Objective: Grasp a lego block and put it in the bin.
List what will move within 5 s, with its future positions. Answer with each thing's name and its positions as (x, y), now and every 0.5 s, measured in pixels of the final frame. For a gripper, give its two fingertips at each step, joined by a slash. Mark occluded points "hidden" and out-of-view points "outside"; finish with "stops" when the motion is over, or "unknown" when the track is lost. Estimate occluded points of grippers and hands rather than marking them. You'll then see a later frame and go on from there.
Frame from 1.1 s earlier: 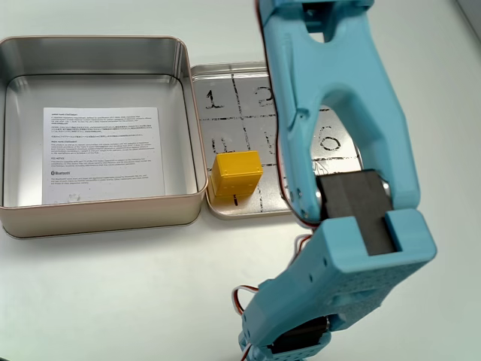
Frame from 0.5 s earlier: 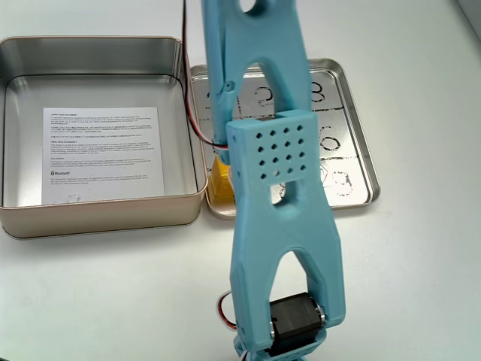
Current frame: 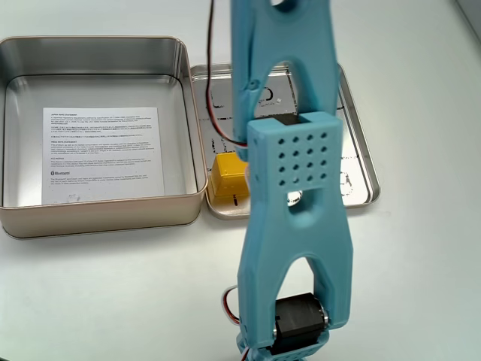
yellow lego block: (236, 174) (236, 174) (236, 174) (236, 174) (236, 174) (236, 174) (232, 176) (242, 59) (174, 30) (129, 86) (120, 130)
blue robot gripper: outside outside outside (249, 183)/(248, 146) (251, 209)/(244, 163) (247, 213)/(241, 169) (243, 197)/(238, 169) (256, 80)/(250, 56) (192, 51)/(181, 27) (145, 111)/(129, 81) (136, 155)/(117, 124)

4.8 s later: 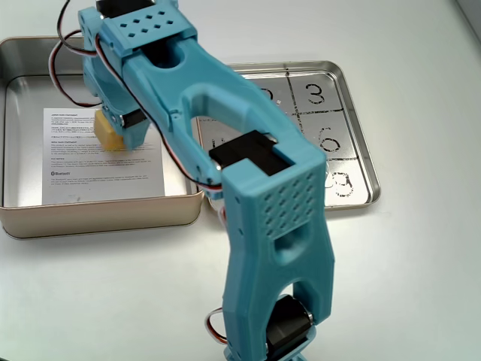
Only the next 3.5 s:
yellow lego block: (120, 123) (120, 142) stops
blue robot gripper: (132, 148)/(118, 119) (142, 169)/(116, 133) (163, 83)/(142, 47) outside outside outside outside outside

